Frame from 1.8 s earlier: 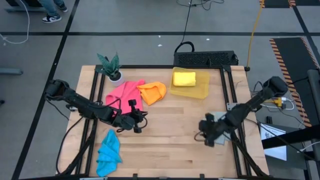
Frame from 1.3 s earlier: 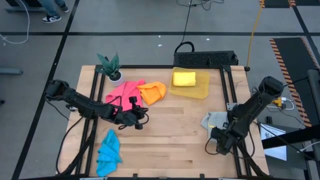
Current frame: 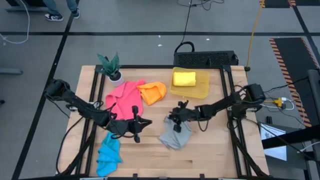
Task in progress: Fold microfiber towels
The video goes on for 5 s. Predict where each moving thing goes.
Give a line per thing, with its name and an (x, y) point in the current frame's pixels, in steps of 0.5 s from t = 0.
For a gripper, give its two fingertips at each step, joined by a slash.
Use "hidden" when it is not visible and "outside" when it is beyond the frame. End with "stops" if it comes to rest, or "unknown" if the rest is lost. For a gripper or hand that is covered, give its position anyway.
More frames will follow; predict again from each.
gray microfiber towel: (176, 132) (174, 130) (173, 129) (173, 130) (173, 132) (172, 136) (171, 139) (173, 139) (175, 138) (177, 138) (181, 137)
robot's left gripper: (153, 121)/(153, 122) (156, 121)/(156, 122) (152, 110)/(152, 111) (151, 103)/(152, 104) (152, 108)/(152, 110) (156, 130)/(156, 132) (160, 145)/(160, 146) (175, 140)/(174, 144) (171, 113)/(173, 117) (161, 114)/(162, 118) (161, 115)/(163, 119)
robot's right gripper: (168, 117)/(168, 116) (173, 118)/(174, 115) (162, 118)/(163, 115) (163, 118)/(164, 114) (163, 117)/(164, 117) (172, 129)/(172, 128) (173, 129)/(173, 129) (174, 118)/(174, 118) (177, 125)/(177, 125) (189, 117)/(189, 117) (208, 122)/(210, 118)

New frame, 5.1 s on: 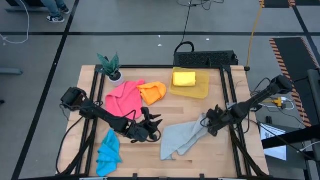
robot's left gripper: (161, 115)/(163, 119) (161, 115)/(163, 119) (161, 115)/(162, 119) (160, 116)/(161, 120) (160, 116)/(161, 120) (160, 116)/(161, 121) (161, 117)/(162, 122) (163, 120)/(165, 125) (173, 125)/(174, 130) (181, 123)/(181, 128) (180, 118)/(180, 123)
robot's right gripper: (206, 127)/(208, 123) (196, 150)/(195, 147) (183, 123)/(183, 121) (191, 141)/(190, 139) (190, 145)/(189, 144) (189, 145)/(185, 141) (188, 140)/(186, 138) (182, 136)/(182, 136) (183, 121)/(183, 121) (183, 120)/(183, 120) (182, 117)/(182, 117)

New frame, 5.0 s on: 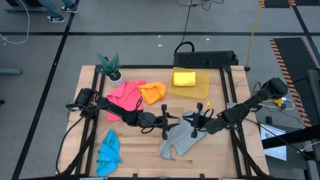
gray microfiber towel: (182, 135) (182, 134) (182, 136) (179, 135) (178, 135) (178, 135) (174, 137) (176, 149) (173, 136) (171, 132) (169, 128)
robot's left gripper: (180, 118)/(180, 123) (180, 112)/(181, 116) (179, 123)/(179, 123) (165, 129)/(165, 129) (166, 125)/(166, 125) (164, 128)/(164, 128) (154, 137)/(154, 138) (135, 141)/(135, 141) (144, 115)/(144, 116) (143, 107)/(143, 107) (142, 106)/(142, 106)
robot's right gripper: (182, 117)/(182, 117) (182, 116)/(182, 116) (182, 117)/(182, 116) (191, 126)/(191, 119) (192, 124)/(193, 119) (195, 119)/(195, 119) (195, 127)/(195, 127) (214, 142)/(214, 142) (205, 117)/(205, 117) (200, 111)/(200, 111) (198, 111)/(198, 111)

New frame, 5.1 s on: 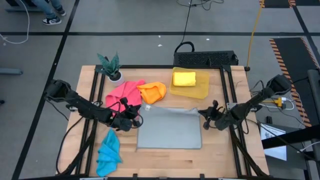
gray microfiber towel: (169, 127) (169, 125) (169, 127) (169, 129) (169, 129) (169, 129) (169, 129) (168, 129) (168, 132) (168, 134) (168, 135)
robot's left gripper: (141, 105)/(141, 105) (142, 101)/(142, 101) (141, 105)/(142, 105) (140, 116)/(140, 116) (140, 116)/(140, 116) (140, 115)/(140, 116) (140, 115)/(140, 115) (143, 113)/(143, 113) (137, 121)/(137, 121) (139, 135)/(139, 135) (138, 140)/(138, 141)
robot's right gripper: (198, 111)/(198, 111) (196, 103)/(196, 103) (196, 109)/(196, 109) (197, 123)/(197, 123) (198, 125)/(196, 120) (195, 125)/(193, 123) (194, 123)/(194, 122) (195, 119)/(195, 119) (199, 129)/(199, 129) (200, 133)/(200, 133) (201, 139)/(201, 139)

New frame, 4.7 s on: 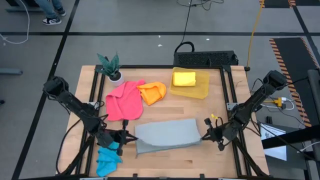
gray microfiber towel: (168, 135) (168, 136) (167, 131) (169, 122) (170, 121) (169, 125) (169, 127) (169, 120) (169, 123) stops
robot's left gripper: (139, 139)/(139, 139) (138, 141)/(138, 141) (138, 115)/(138, 115) (142, 100)/(142, 100) (146, 93)/(146, 93) (142, 117)/(141, 117) (139, 125)/(139, 126) (141, 103)/(141, 103) (144, 107)/(144, 107) (142, 123)/(142, 123) (141, 127)/(141, 127)
robot's right gripper: (201, 140)/(201, 140) (201, 138)/(201, 138) (195, 113)/(195, 113) (202, 96)/(202, 96) (200, 97)/(200, 97) (196, 125)/(196, 125) (201, 133)/(201, 133) (201, 100)/(201, 100) (196, 109)/(196, 109) (199, 128)/(199, 128) (200, 130)/(200, 130)

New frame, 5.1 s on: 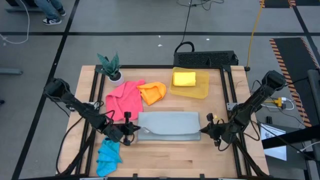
robot's left gripper: (141, 127)/(141, 128) (140, 129)/(140, 130) (141, 131)/(140, 134) (141, 130)/(141, 135) (142, 129)/(142, 133) (138, 130)/(138, 134) (145, 128)/(144, 132) (143, 131)/(143, 134) (143, 132)/(143, 136) (140, 134)/(139, 138) (139, 131)/(139, 135)
robot's right gripper: (200, 131)/(200, 131) (201, 135)/(201, 135) (200, 135)/(200, 135) (200, 134)/(200, 134) (200, 133)/(200, 133) (202, 137)/(202, 136) (200, 138)/(199, 134) (201, 136)/(201, 136) (200, 139)/(200, 139) (203, 139)/(203, 139) (195, 135)/(195, 135)

